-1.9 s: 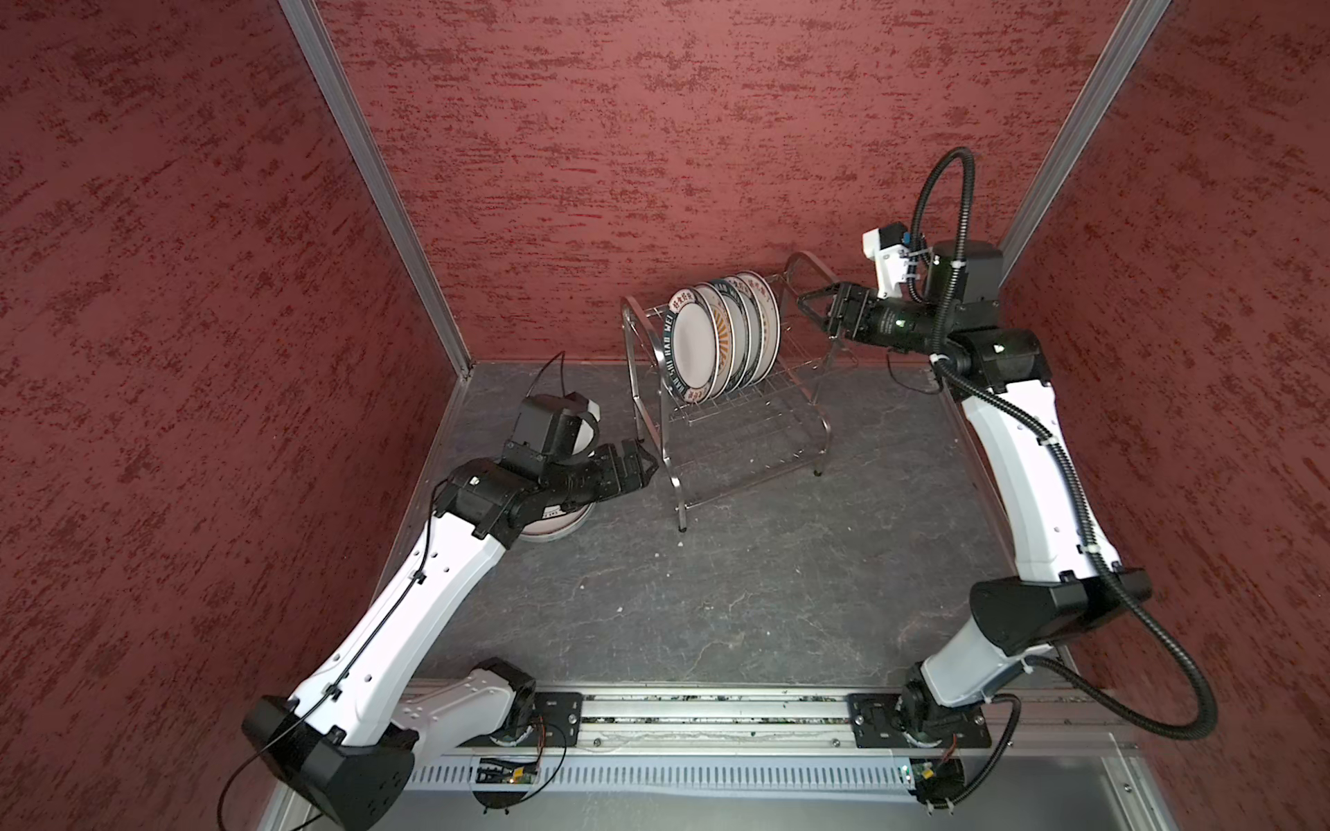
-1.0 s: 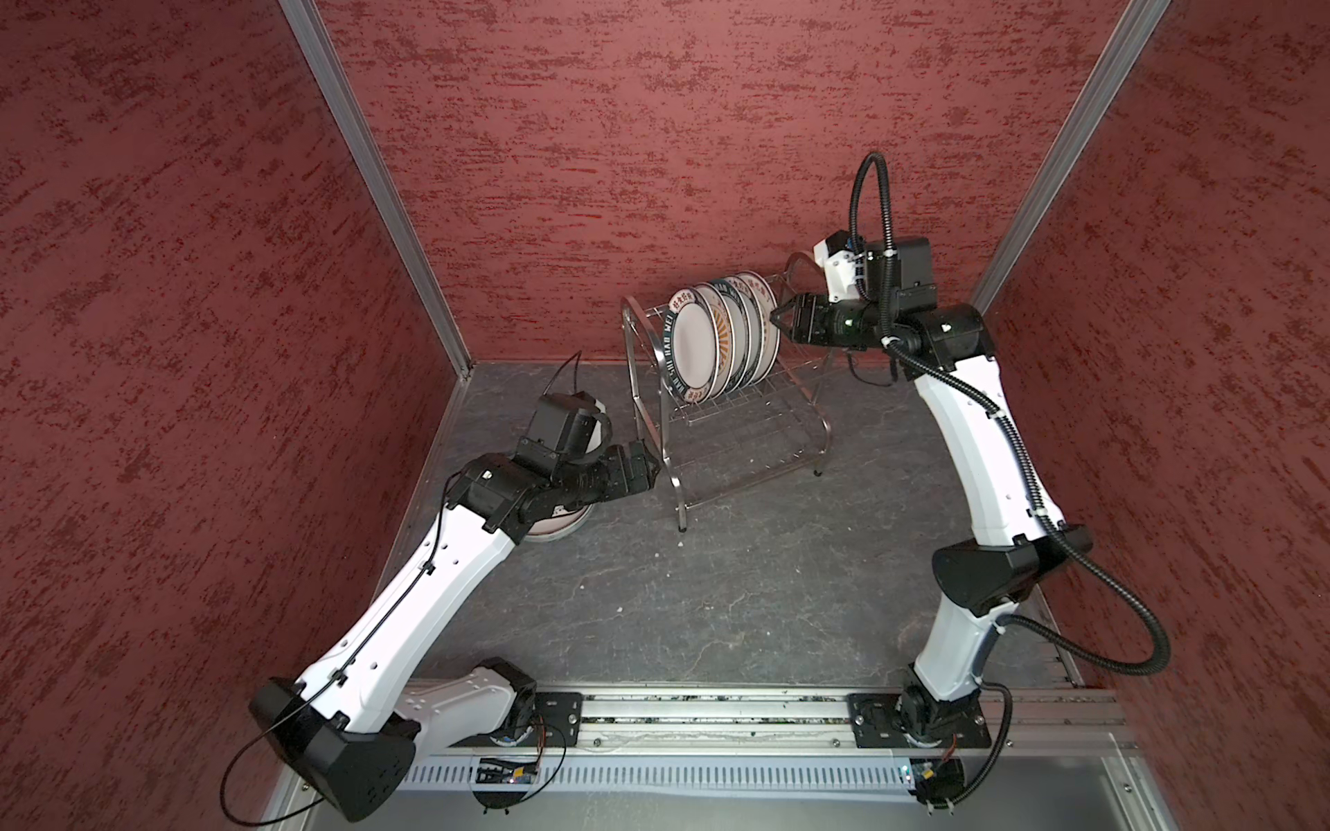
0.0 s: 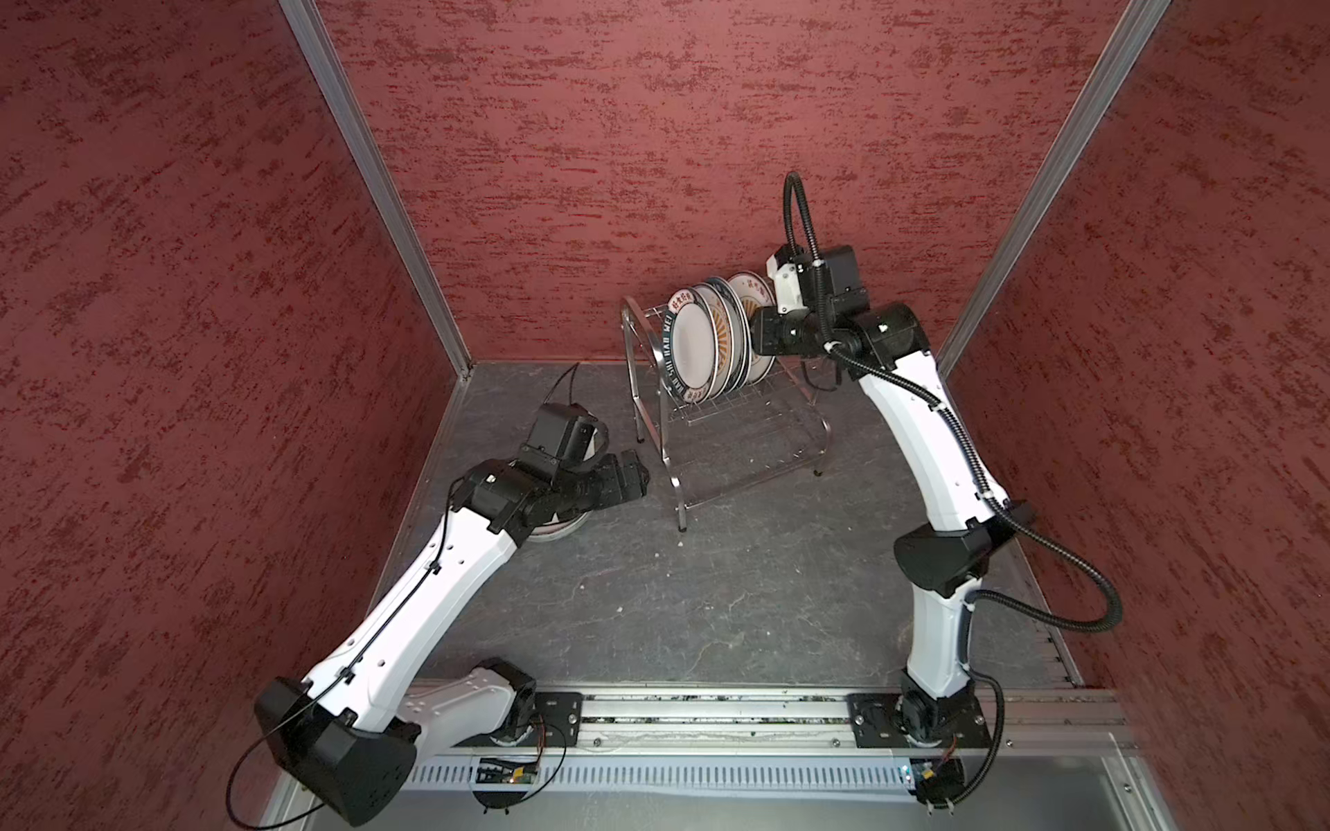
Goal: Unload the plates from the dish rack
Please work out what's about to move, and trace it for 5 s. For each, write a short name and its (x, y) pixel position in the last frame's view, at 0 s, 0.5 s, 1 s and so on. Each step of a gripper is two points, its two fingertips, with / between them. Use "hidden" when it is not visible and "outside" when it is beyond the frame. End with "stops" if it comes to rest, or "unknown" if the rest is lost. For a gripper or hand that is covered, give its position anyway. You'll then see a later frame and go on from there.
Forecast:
white plate with orange sunburst: (750, 326) (750, 326) (750, 326) (753, 325) (766, 313) (818, 306) (894, 307) (906, 414) (829, 500) (765, 528) (746, 526)
robot's left gripper: (594, 492)/(646, 476) (592, 495)/(644, 479) (591, 495)/(643, 478) (589, 499)/(641, 482) (589, 498)/(641, 481) (590, 498)/(641, 481) (590, 497)/(641, 479) (600, 499)/(652, 484) (626, 518)/(677, 505) (648, 545)/(687, 531) (675, 534)/(706, 522)
robot's right gripper: (748, 329)/(767, 328) (753, 329)/(768, 328) (758, 328)/(767, 328) (763, 327)/(768, 326) (778, 314)/(783, 314) (818, 289)/(824, 289) (911, 303)/(919, 304) (931, 424)/(937, 426) (842, 512)/(846, 514) (781, 532)/(784, 534) (763, 530)/(765, 531)

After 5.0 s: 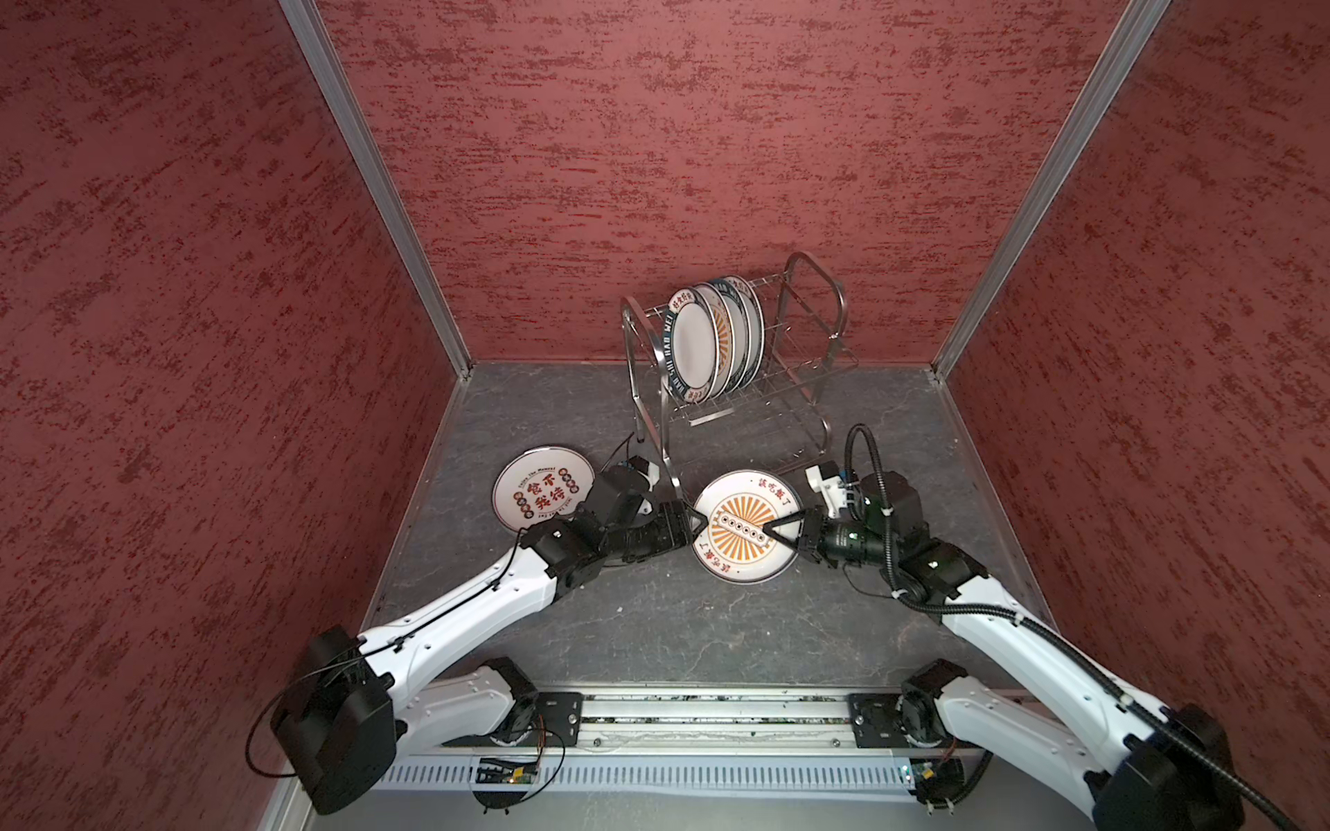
white plate with orange sunburst: (746, 526) (740, 526) (744, 524) (745, 533) (744, 558) (746, 587) (746, 598) stops
robot's left gripper: (675, 534)/(706, 522) (700, 529)/(720, 521) (710, 522)/(716, 519) (718, 531)/(720, 530) (706, 558)/(708, 557) (714, 591)/(717, 591) (723, 589)/(725, 588) (723, 587)/(726, 586) (716, 592)/(725, 589) (701, 598)/(722, 592) (683, 599)/(713, 589)
robot's right gripper: (763, 530)/(765, 531) (756, 529)/(758, 531) (755, 526)/(758, 529) (751, 531)/(760, 542) (786, 508)/(812, 523) (825, 507)/(861, 524) (830, 509)/(866, 526) (826, 513)/(862, 529) (825, 514)/(861, 530) (824, 513)/(861, 529) (819, 471)/(855, 485)

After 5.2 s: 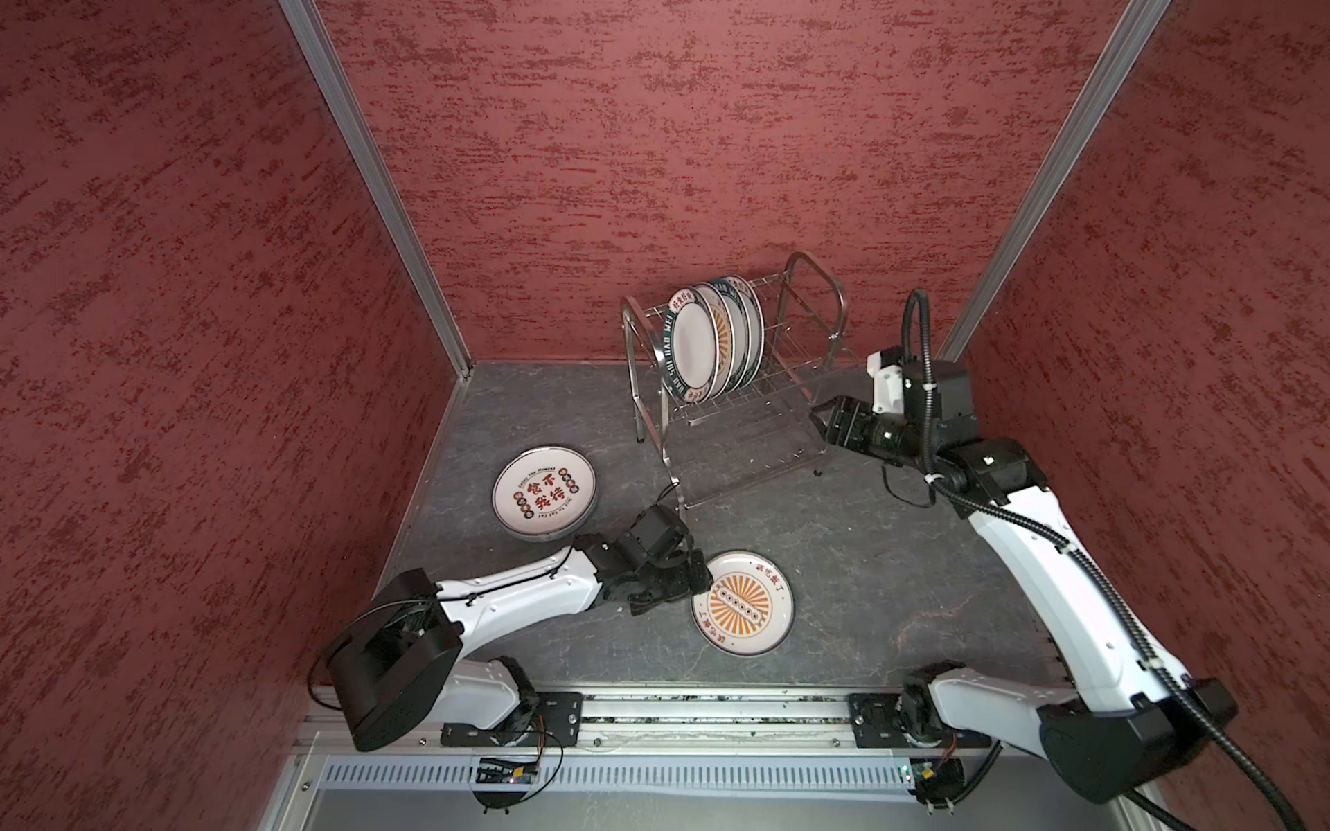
white plate with green rim: (734, 332) (734, 332) (734, 332) (734, 332) (734, 332) (738, 331) (742, 329) (765, 301) (830, 283) (886, 358) (839, 481)
robot's left gripper: (664, 597)/(711, 581) (636, 575)/(681, 552) (611, 581)/(653, 553) (611, 582)/(653, 554) (612, 566)/(657, 540) (610, 565)/(655, 539) (620, 543)/(664, 519) (614, 537)/(659, 513) (611, 533)/(656, 511) (634, 537)/(679, 518) (657, 538)/(703, 524)
robot's right gripper: (812, 413)/(845, 424) (773, 314)/(800, 318) (755, 314)/(776, 316) (752, 315)/(772, 316) (745, 337)/(762, 336) (746, 338)/(755, 337) (756, 335)/(761, 334) (775, 312)/(779, 311) (838, 285)/(843, 284) (937, 374)/(943, 375) (855, 510)/(859, 512)

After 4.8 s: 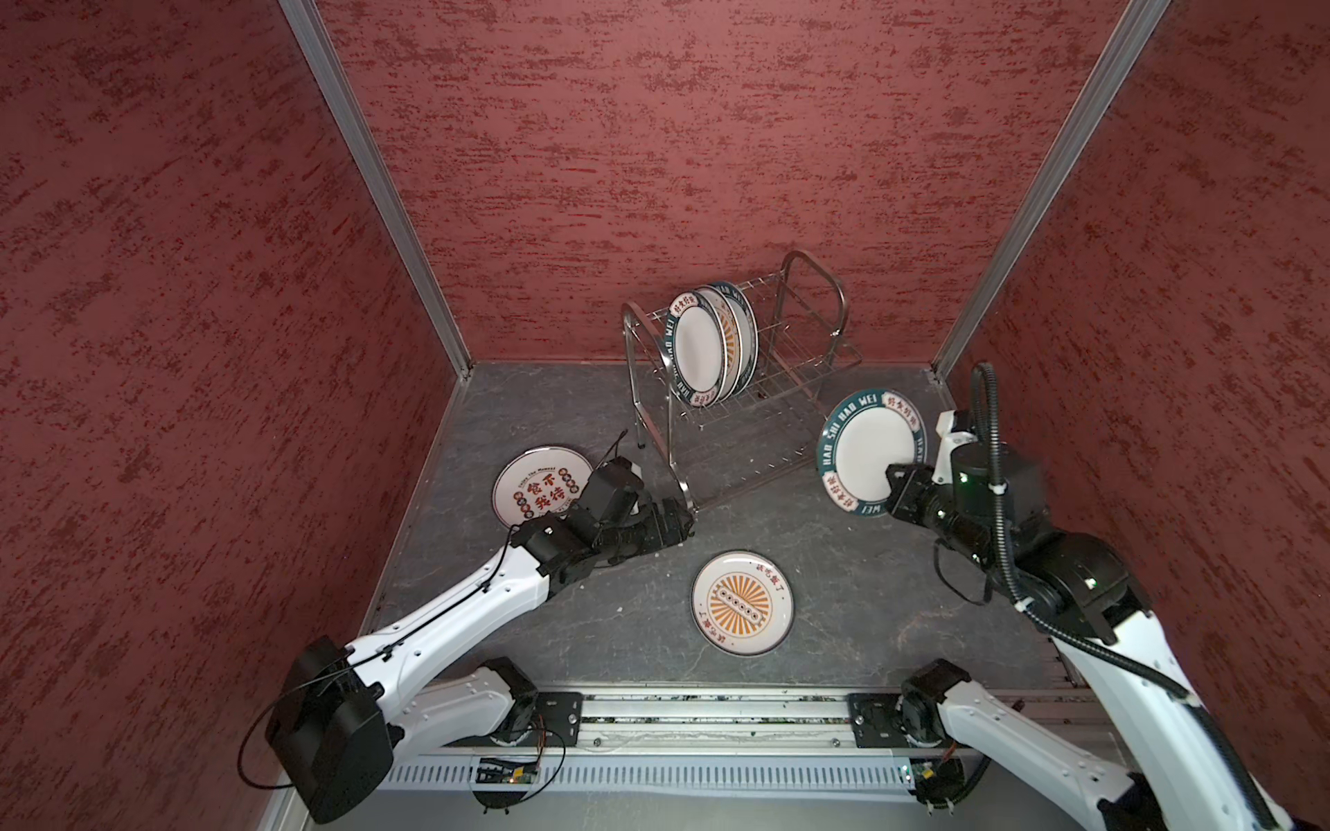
white plate with green rim: (873, 453) (788, 524) (750, 532) (746, 543) (741, 555) (728, 600) (737, 611) (744, 613) stops
robot's left gripper: (646, 536)/(691, 520) (680, 539)/(721, 528) (699, 539)/(723, 531) (714, 530)/(719, 527) (711, 547)/(714, 546) (698, 601)/(701, 600) (710, 601)/(713, 600) (697, 606)/(718, 602) (694, 605)/(726, 599) (661, 576)/(704, 564) (624, 568)/(670, 546)
robot's right gripper: (889, 469)/(893, 471) (806, 536)/(809, 537) (768, 542)/(770, 544) (761, 542)/(765, 546) (760, 545)/(776, 558) (810, 500)/(840, 512) (820, 412)/(856, 421) (783, 342)/(816, 348) (775, 331)/(808, 336) (764, 317)/(793, 319) (761, 318)/(787, 320)

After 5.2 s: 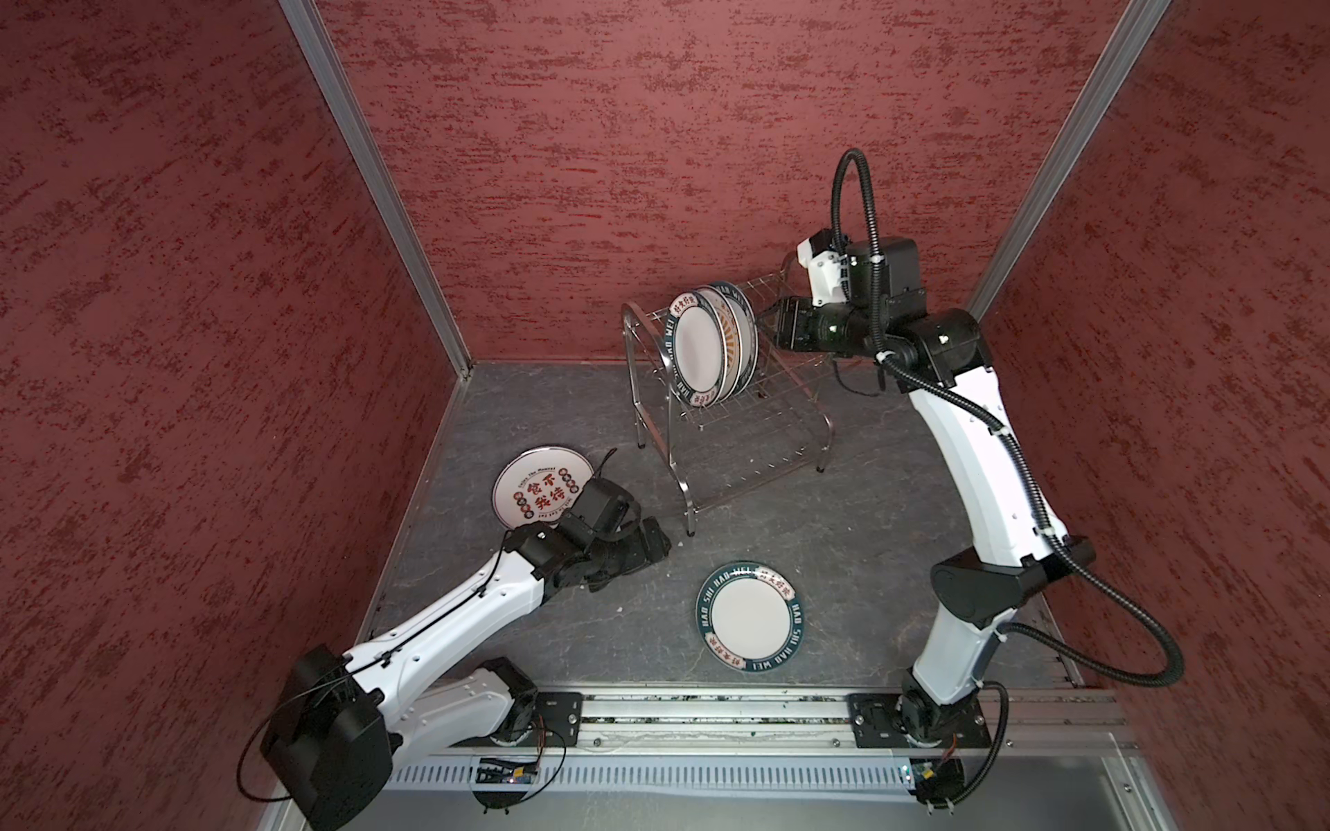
white plate with green rim: (727, 339) (727, 339) (728, 338) (731, 337) (740, 328) (785, 294) (796, 382) (798, 502) (765, 540) (746, 541) (744, 568)
robot's left gripper: (622, 567)/(668, 545) (622, 566)/(668, 544) (622, 565)/(667, 542) (621, 564)/(667, 542) (622, 562)/(668, 540) (619, 555)/(665, 533) (637, 550)/(683, 531) (665, 546)/(709, 529) (692, 538)/(724, 525) (711, 525)/(717, 522) (712, 548)/(714, 547)
robot's right gripper: (759, 318)/(785, 319) (756, 321)/(774, 322) (745, 332)/(758, 332) (744, 334)/(751, 334) (761, 322)/(763, 322) (804, 291)/(807, 290) (920, 358)/(923, 359) (847, 514)/(849, 515) (785, 542)/(787, 543) (772, 539)/(775, 541) (776, 535)/(794, 546)

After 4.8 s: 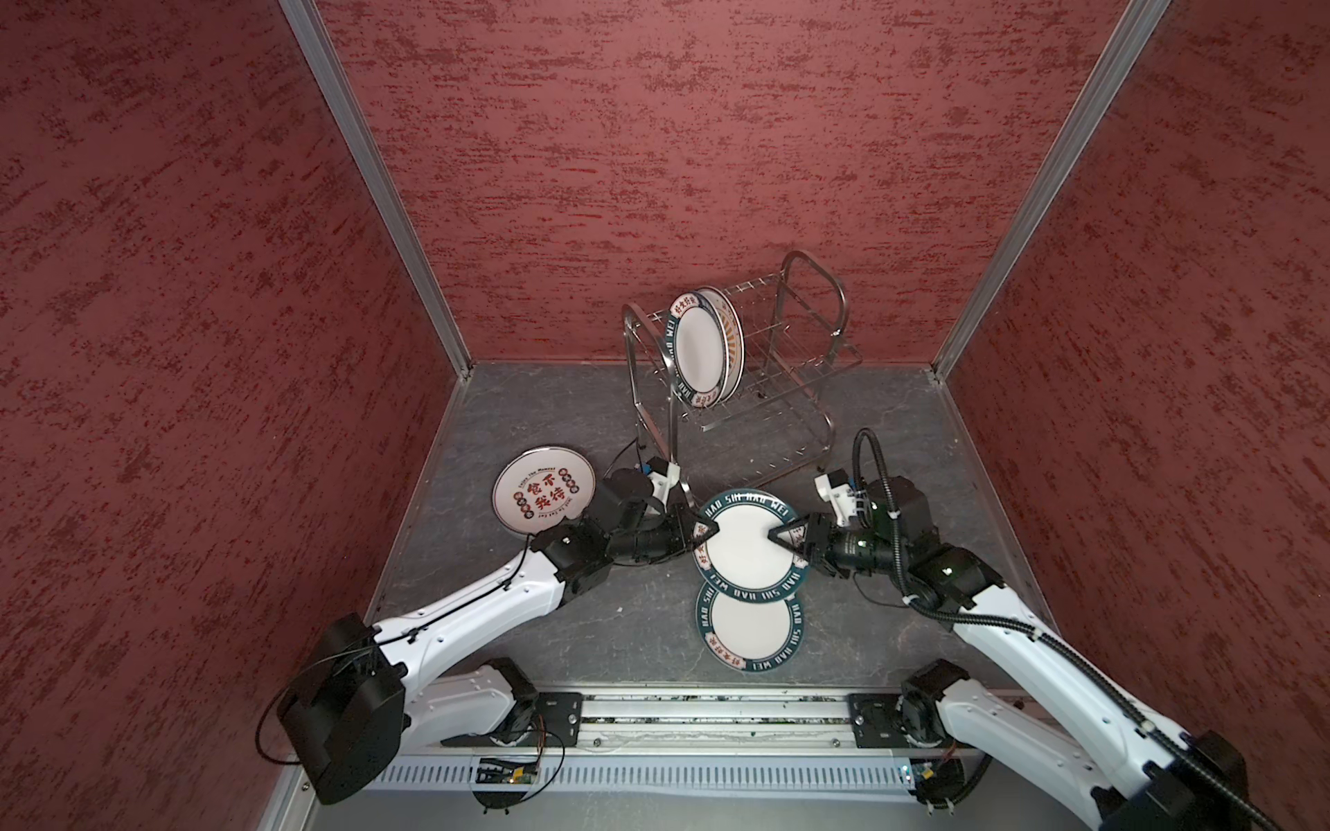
white plate with green rim: (750, 544) (736, 602) (738, 615) (740, 613) (746, 615) stops
robot's left gripper: (715, 531)/(718, 530) (701, 586)/(704, 585) (704, 598)/(706, 597) (702, 595)/(716, 592) (694, 596)/(720, 591) (693, 592)/(728, 588) (641, 550)/(692, 537) (616, 545)/(668, 527) (608, 550)/(658, 531) stops
robot's right gripper: (767, 536)/(779, 546) (805, 504)/(832, 516) (816, 506)/(847, 517) (814, 507)/(846, 518) (814, 507)/(846, 518) (812, 505)/(846, 515) (792, 365)/(832, 369) (746, 317)/(781, 317) (734, 324)/(761, 322) (727, 338)/(742, 336) (735, 341)/(742, 340)

